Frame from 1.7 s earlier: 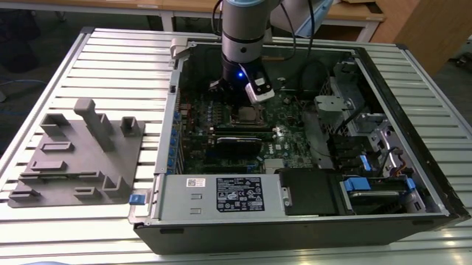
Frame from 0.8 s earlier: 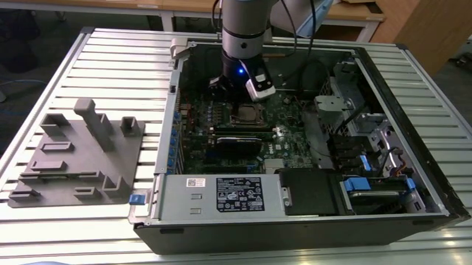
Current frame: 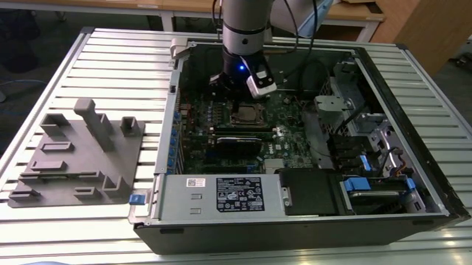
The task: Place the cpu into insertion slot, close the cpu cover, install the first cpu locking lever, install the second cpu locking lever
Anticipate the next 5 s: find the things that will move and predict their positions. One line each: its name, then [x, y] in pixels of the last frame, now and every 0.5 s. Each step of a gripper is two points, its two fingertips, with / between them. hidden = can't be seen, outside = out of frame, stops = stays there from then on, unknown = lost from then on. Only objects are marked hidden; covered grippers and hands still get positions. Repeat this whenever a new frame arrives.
gripper: [237, 115]/[237, 115] [241, 115]/[241, 115] [248, 115]/[248, 115] [249, 114]/[249, 114] [249, 114]/[249, 114] [249, 114]/[249, 114] [249, 114]/[249, 114] [249, 113]/[249, 113] [249, 112]/[249, 112] stops

